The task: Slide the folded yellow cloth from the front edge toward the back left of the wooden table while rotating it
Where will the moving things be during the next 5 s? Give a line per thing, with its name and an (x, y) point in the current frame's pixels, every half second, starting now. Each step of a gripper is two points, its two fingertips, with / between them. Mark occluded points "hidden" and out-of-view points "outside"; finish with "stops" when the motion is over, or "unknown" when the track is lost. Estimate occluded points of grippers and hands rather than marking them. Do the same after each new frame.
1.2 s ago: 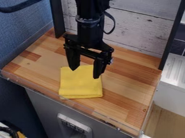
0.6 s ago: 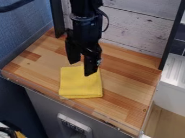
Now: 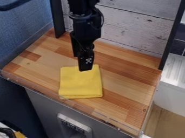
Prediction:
folded yellow cloth: (81, 82) (81, 82) (81, 82) (80, 82) (76, 80) (68, 75) (64, 68) (61, 65) (59, 62) (59, 60) (58, 60)
black robot gripper: (80, 57)/(86, 71) (86, 58)/(88, 70) (87, 63)/(88, 75) (85, 73)/(86, 79) (79, 77)/(80, 79) (69, 72)/(71, 72) (64, 66)/(66, 66) (59, 61)/(62, 62) (57, 59)/(59, 59) (57, 54)/(61, 55) (55, 45)/(66, 48)

